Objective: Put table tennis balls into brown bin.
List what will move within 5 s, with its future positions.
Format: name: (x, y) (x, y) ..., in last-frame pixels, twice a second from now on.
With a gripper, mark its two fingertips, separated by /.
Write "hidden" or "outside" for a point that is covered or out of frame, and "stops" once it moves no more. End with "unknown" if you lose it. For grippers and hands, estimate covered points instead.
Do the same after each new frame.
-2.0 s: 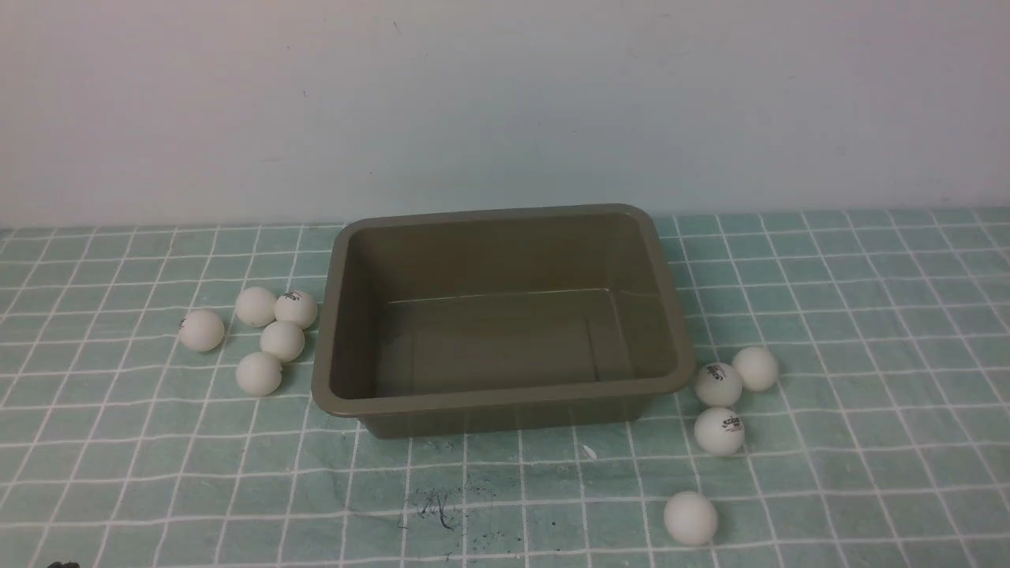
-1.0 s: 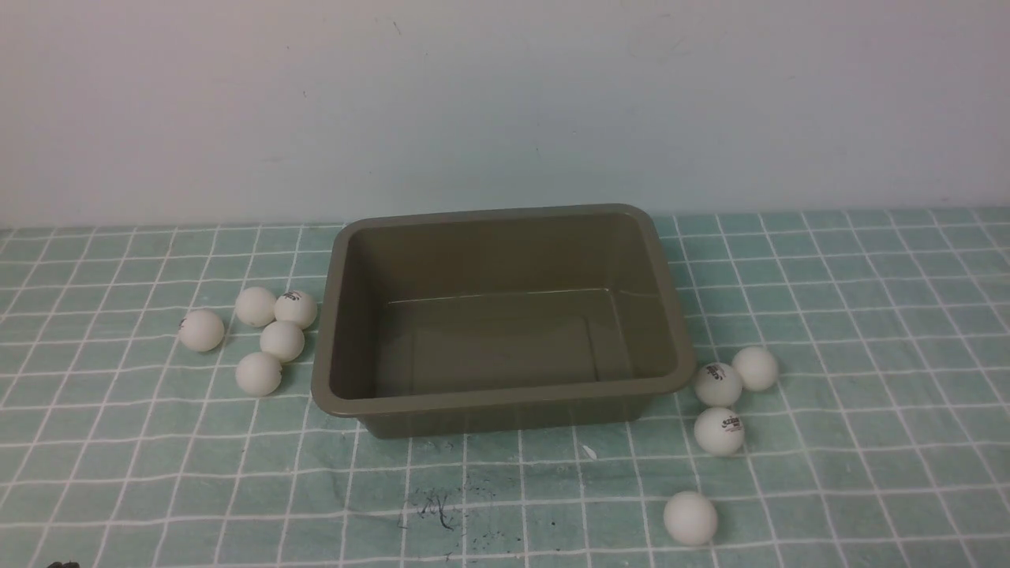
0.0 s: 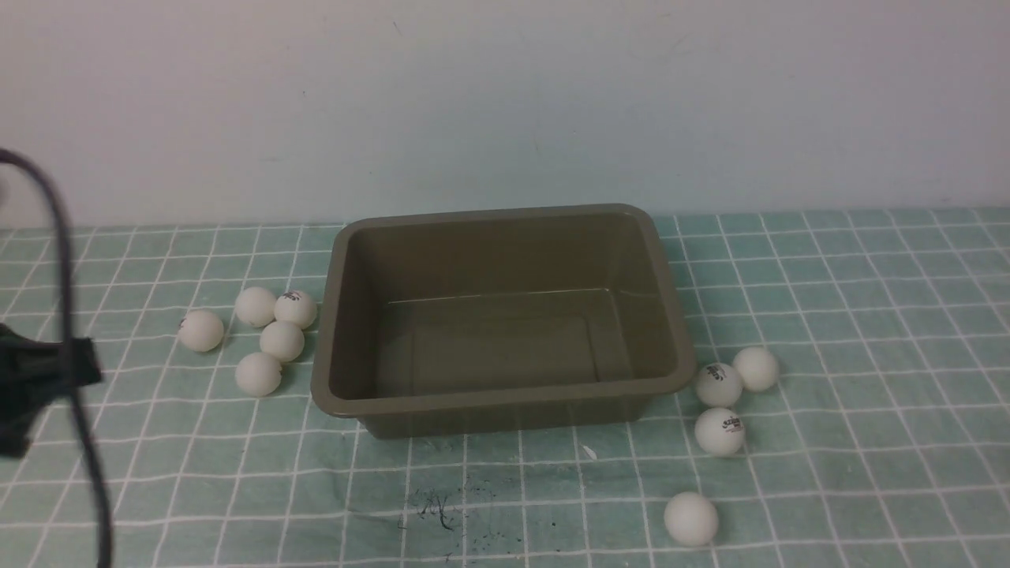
white table tennis ball: (259, 374) (259, 374) (257, 383) (256, 391) (302, 334) (418, 398) (470, 393) (503, 391) (527, 388) (552, 390) (563, 390)
white table tennis ball: (690, 518) (690, 518) (690, 518) (690, 518) (690, 518) hidden (603, 290) (538, 336) (507, 293) (516, 295) (551, 292)
white table tennis ball: (200, 330) (200, 330) hidden hidden (200, 330) (200, 330) (200, 330) (200, 330) (216, 221) (390, 360) (396, 377)
white table tennis ball: (756, 369) (756, 369) (756, 369) (756, 369) (756, 369) (756, 369) (756, 369) (756, 369) (756, 369) (756, 369) (778, 358)
robot's left gripper: (51, 355)/(51, 355) (213, 396)/(213, 396) (226, 338)/(270, 343) (245, 386)/(282, 389) (316, 296)/(355, 305) (314, 278)/(363, 290) (163, 287)/(171, 288) (179, 324)/(229, 330) (222, 221)/(260, 223) (354, 284)/(409, 291) (150, 194)/(152, 194)
robot's right gripper: outside outside (1001, 367)/(1001, 367) (891, 376)/(894, 375) (712, 477)/(759, 453) (665, 526)/(697, 506) (603, 314)/(640, 294) (696, 199)/(753, 170) (831, 278)/(873, 277) (743, 355)/(798, 354) (753, 350)/(791, 349)

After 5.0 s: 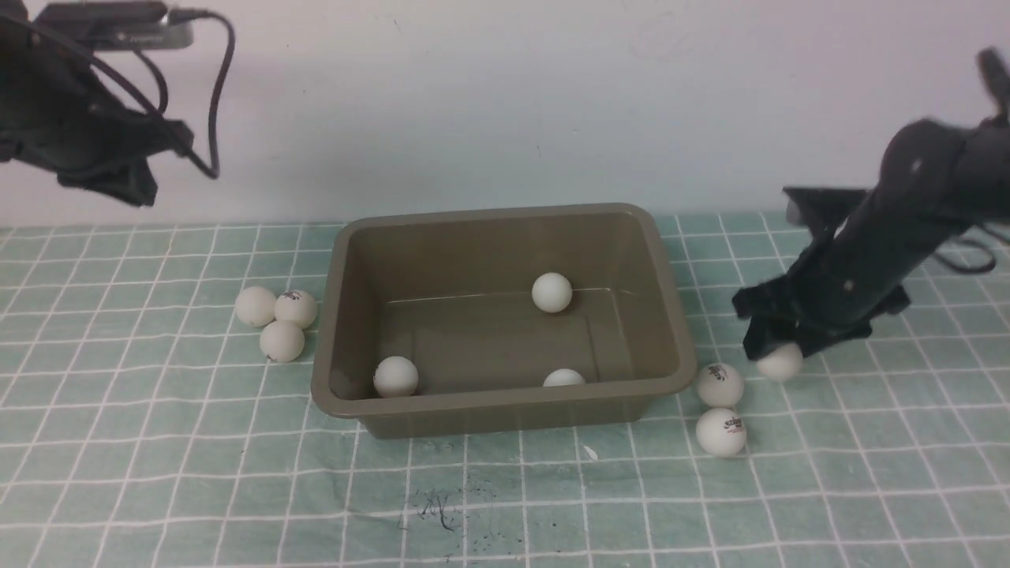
white table tennis ball: (563, 390) (554, 387) (541, 388) (533, 388) (533, 387) (536, 385) (525, 386) (496, 388) (461, 392) (441, 394) (442, 396)
white table tennis ball: (551, 292) (556, 292) (540, 297) (521, 299) (528, 299) (539, 296) (522, 298) (510, 300) (529, 297) (546, 295) (542, 296)
white table tennis ball: (396, 377) (395, 369) (401, 353) (401, 359) (391, 395) (387, 406) stops
white table tennis ball: (778, 358) (699, 263) (624, 323) (603, 318) (599, 322) (593, 329) (577, 380) (541, 387) (535, 387) (557, 384) (546, 386)
white table tennis ball: (256, 306) (248, 284) (228, 229) (362, 291) (392, 316) (390, 339) (391, 367) (401, 363) (400, 369) (401, 364) (400, 357)
white table tennis ball: (720, 431) (720, 431) (720, 431) (720, 431) (736, 387) (642, 333) (556, 322) (521, 342) (501, 361) (496, 373) (478, 368)
white table tennis ball: (282, 341) (282, 341) (282, 341) (282, 341) (282, 341) (282, 341) hidden (308, 197) (452, 310) (552, 329) (533, 350)
white table tennis ball: (718, 385) (718, 385) (718, 385) hidden (718, 385) (718, 385) (718, 385) (718, 385) (725, 384) (653, 276) (604, 285)
robot's left gripper: (150, 194)/(152, 194) (217, 287)/(267, 285) (212, 277)/(247, 277) (359, 258)/(394, 267) (263, 218)/(264, 219) (257, 324)/(293, 328) (241, 330)/(269, 337) (278, 215)/(308, 223) (382, 302)/(414, 314) (194, 238)/(197, 238) (274, 307)/(323, 310)
robot's right gripper: (753, 350)/(791, 349) (625, 238)/(670, 234) (718, 239)/(767, 224) (704, 404)/(759, 394) (718, 436)/(757, 428) (635, 233)/(685, 233) (687, 265)/(735, 256) (737, 363)/(778, 354) (699, 394)/(734, 390) (655, 259)/(692, 254) (657, 204)/(713, 192)

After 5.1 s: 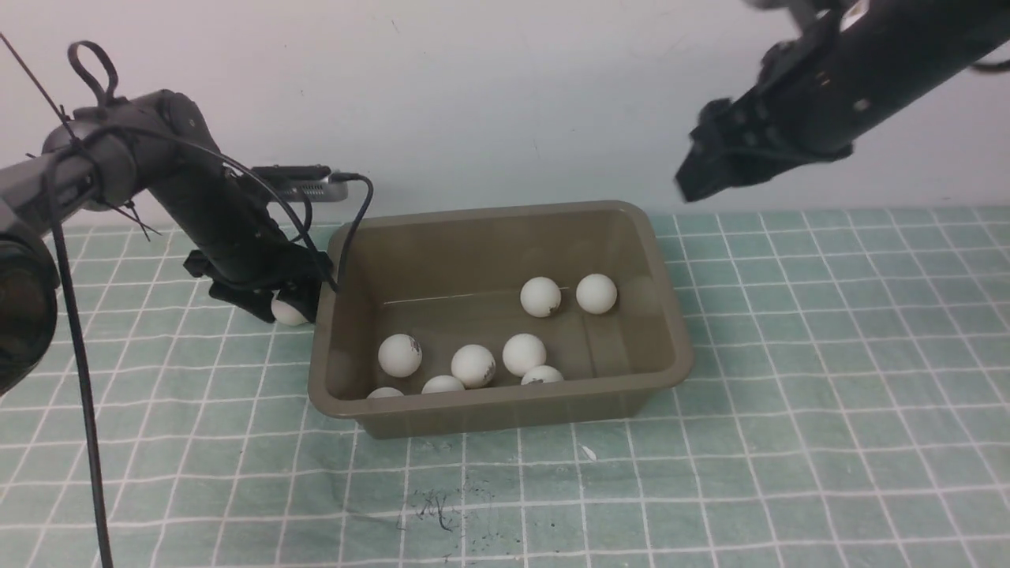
white table tennis ball: (541, 387) (516, 387) (516, 387) (524, 387) (533, 386) stops
white table tennis ball: (473, 366) (442, 357) (444, 360) (449, 361) stops
white table tennis ball: (524, 355) (483, 344) (483, 344) (492, 350) (498, 356) (500, 359) stops
white table tennis ball: (292, 305) (268, 196) (426, 270) (472, 314) (516, 324) (545, 336) (569, 345) (568, 343) (551, 337) (540, 335) (535, 336)
robot's left gripper: (279, 313)/(321, 316) (265, 204)/(301, 210) (412, 265)/(454, 280) (300, 102)/(300, 102) (104, 304)/(104, 304) outside (10, 518)/(11, 518) outside stops
robot's right gripper: (685, 187)/(736, 175) (930, 114)/(941, 113) outside outside outside outside outside outside outside outside outside

